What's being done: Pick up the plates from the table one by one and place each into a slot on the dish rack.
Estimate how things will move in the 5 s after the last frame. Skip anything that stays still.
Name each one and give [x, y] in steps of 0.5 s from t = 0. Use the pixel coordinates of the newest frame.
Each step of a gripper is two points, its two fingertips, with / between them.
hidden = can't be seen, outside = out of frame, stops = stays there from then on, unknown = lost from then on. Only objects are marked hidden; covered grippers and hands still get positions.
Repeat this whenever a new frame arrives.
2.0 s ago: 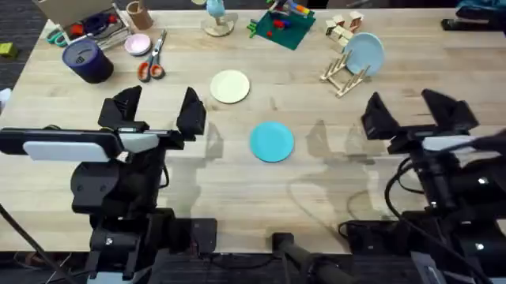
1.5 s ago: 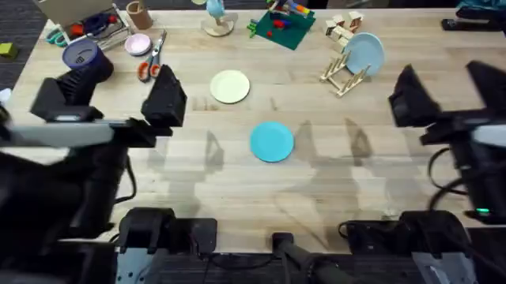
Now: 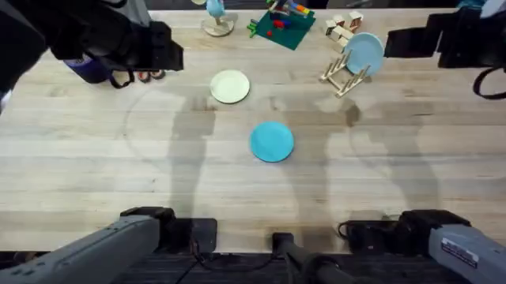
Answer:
robot's left gripper: [173, 64]/[173, 64] [195, 53]/[195, 53] [212, 65]/[212, 65] [218, 80]/[218, 80] stops
robot's right gripper: [393, 47]/[444, 46] [393, 47]/[444, 46] [393, 47]/[444, 46] [394, 47]/[444, 46] [394, 47]/[444, 46] [376, 39]/[418, 44] [295, 33]/[327, 40] [248, 53]/[276, 62] [233, 65]/[259, 76] [229, 75]/[250, 85] [238, 79]/[238, 79]

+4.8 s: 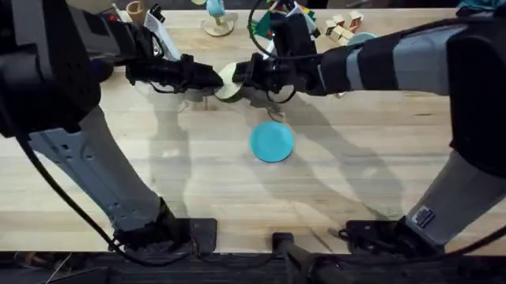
cream plate: [231, 80] [239, 78] [277, 63] [321, 58] [358, 63] [387, 40] [395, 26] [386, 30] [371, 40] [364, 49] [360, 53]
robot's left gripper: [221, 81]/[221, 81] [219, 84]/[219, 84] [210, 56]/[210, 56] [223, 75]/[223, 75] [218, 85]/[245, 98] [210, 82]/[252, 102] stops
robot's right gripper: [238, 80]/[238, 80] [239, 79]/[239, 79] [284, 55]/[284, 56] [344, 66]/[344, 66] [366, 57]/[366, 57] [396, 33]/[396, 33] [410, 5]/[410, 5] [384, 28]/[384, 28] [376, 33]/[376, 33] [369, 42]/[369, 42] [368, 43]/[369, 42]

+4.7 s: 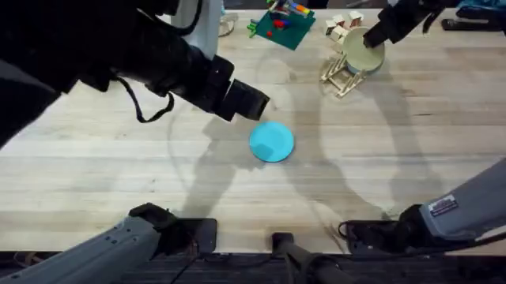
cream plate: [364, 49] [357, 55] stops
robot's left gripper: [210, 82]/[252, 102] [210, 82]/[252, 102] [210, 82]/[252, 101] [210, 82]/[251, 102] [210, 83]/[251, 103] [233, 94]/[235, 94] [248, 105]/[248, 105] [259, 128]/[259, 128] [263, 132]/[263, 132] stops
robot's right gripper: [369, 42]/[369, 42] [367, 44]/[371, 41] [368, 40]/[377, 33] [394, 32]/outside [376, 98]/[417, 71] [360, 125]/[397, 106] stops

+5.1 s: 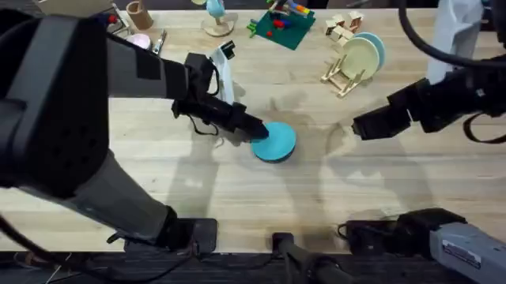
turquoise plate: [274, 140] [274, 141] [274, 142] [273, 142] [273, 143] [274, 143] [274, 142] [274, 142] [275, 139] [275, 137] [291, 128]
robot's left gripper: [267, 131]/[267, 131] [268, 132]/[268, 132] [268, 132]/[268, 132] [269, 132]/[269, 132] [269, 132]/[269, 132] [269, 132]/[269, 132] [269, 132]/[269, 132] [269, 132]/[269, 132] [269, 131]/[269, 131] [267, 129]/[267, 129] [259, 113]/[259, 113]
robot's right gripper: [357, 126]/[392, 109] [353, 126]/[388, 113] [321, 127]/[348, 127] [303, 138]/[326, 142] [285, 150]/[309, 157] [283, 146]/[306, 157] [279, 141]/[303, 158] [276, 133]/[295, 153] [280, 141]/[282, 143] [279, 139]/[279, 139] [300, 133]/[300, 133]

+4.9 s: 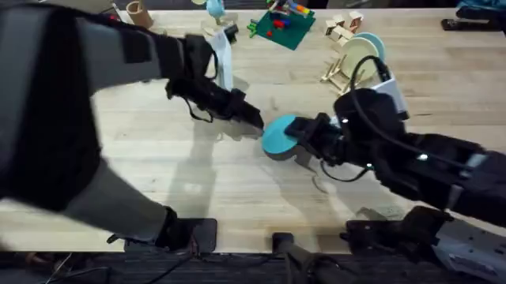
turquoise plate: [281, 134] [320, 110] [360, 77] [368, 52] [375, 27] [388, 22] [372, 36] [364, 43] [361, 47] [356, 55] [356, 57]
robot's left gripper: [262, 124]/[262, 124] [241, 105]/[241, 105] [203, 98]/[203, 98] [174, 88]/[219, 111] stops
robot's right gripper: [290, 133]/[290, 133] [326, 105]/[326, 105] [368, 74]/[368, 74] [366, 61]/[366, 61] [377, 19]/[377, 19] [395, 11]/[395, 11] [372, 31]/[372, 31] [361, 39]/[361, 39] [360, 42]/[360, 42] [356, 50]/[356, 50] [355, 52]/[358, 49]

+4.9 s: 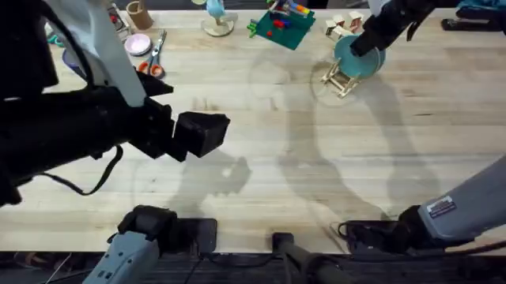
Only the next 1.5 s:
robot's right gripper: [356, 51]/[357, 50] [353, 54]/[360, 47] [368, 44]/[405, 15] [379, 55]/[426, 28]

